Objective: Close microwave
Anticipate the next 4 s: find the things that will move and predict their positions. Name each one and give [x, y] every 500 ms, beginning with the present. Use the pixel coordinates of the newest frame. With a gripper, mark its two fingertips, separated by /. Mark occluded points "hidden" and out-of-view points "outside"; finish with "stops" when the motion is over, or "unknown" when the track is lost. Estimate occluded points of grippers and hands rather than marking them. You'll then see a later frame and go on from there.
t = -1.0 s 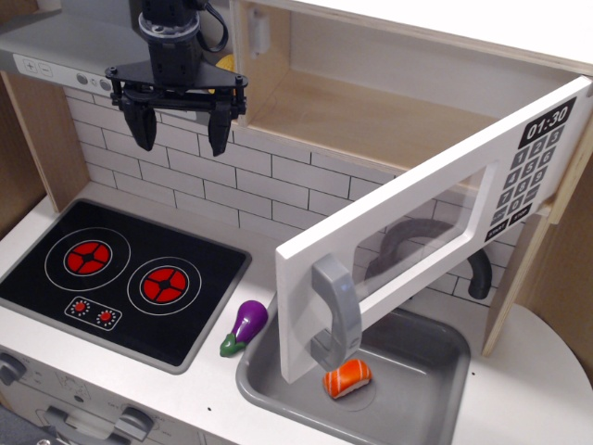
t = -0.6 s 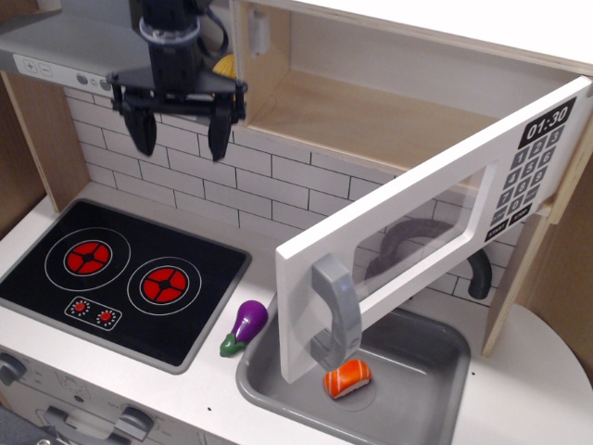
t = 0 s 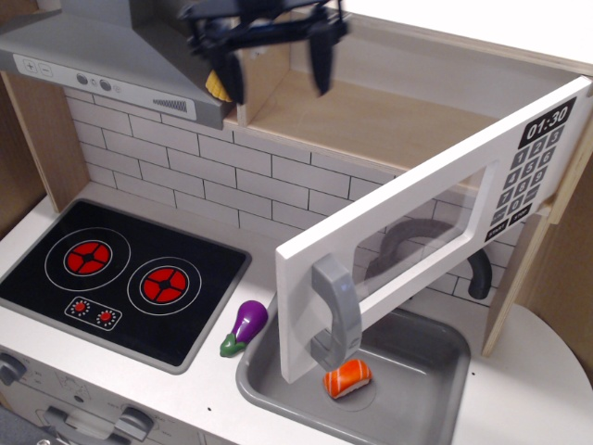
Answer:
white microwave door: [426, 225] [426, 225] [426, 225] [426, 225] [426, 225] [405, 188] [393, 143] [403, 116] [407, 107]
black two-finger gripper: [237, 103]/[323, 95] [334, 123]/[438, 110] [408, 190]/[531, 182] [433, 302]/[544, 297] [396, 369]/[495, 369] [329, 332]/[411, 331] [295, 262]/[367, 265] [274, 211]/[339, 209] [279, 197]/[343, 194]

